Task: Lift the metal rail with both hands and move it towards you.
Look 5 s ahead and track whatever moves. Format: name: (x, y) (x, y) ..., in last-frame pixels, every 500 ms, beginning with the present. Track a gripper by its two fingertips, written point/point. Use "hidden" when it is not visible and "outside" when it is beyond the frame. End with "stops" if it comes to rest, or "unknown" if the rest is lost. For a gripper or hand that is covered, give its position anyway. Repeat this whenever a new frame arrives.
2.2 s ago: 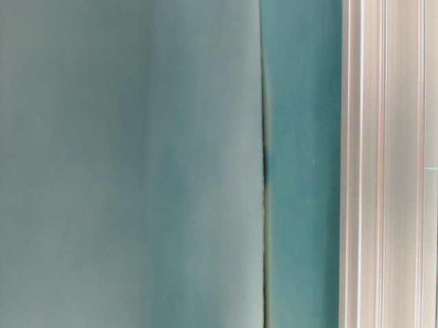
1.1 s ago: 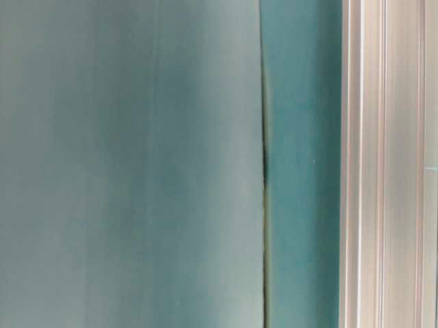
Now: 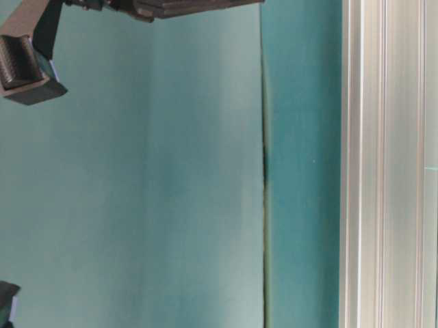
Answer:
silver metal rail: (389, 166) (389, 166) (389, 166) (389, 166) (389, 166) (389, 166) (389, 166) (389, 166) (389, 165) (390, 165) (265, 164)

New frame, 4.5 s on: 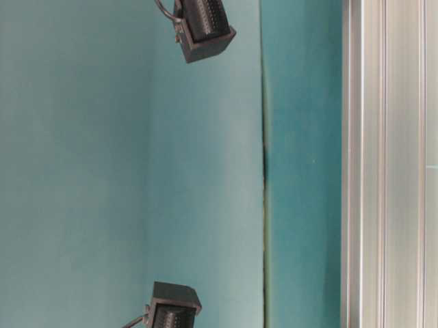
silver metal rail: (390, 165) (264, 164) (135, 164) (31, 163) hidden hidden hidden hidden hidden (301, 167) (338, 166)

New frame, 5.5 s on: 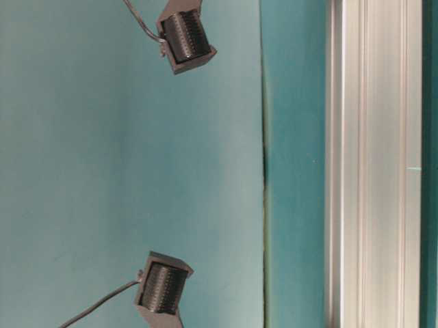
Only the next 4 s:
silver metal rail: (373, 166) (382, 167) (387, 167) (388, 166) (385, 164) stops
right gripper: outside outside outside outside outside outside outside (243, 20)/(251, 9) (193, 23)/(198, 16)

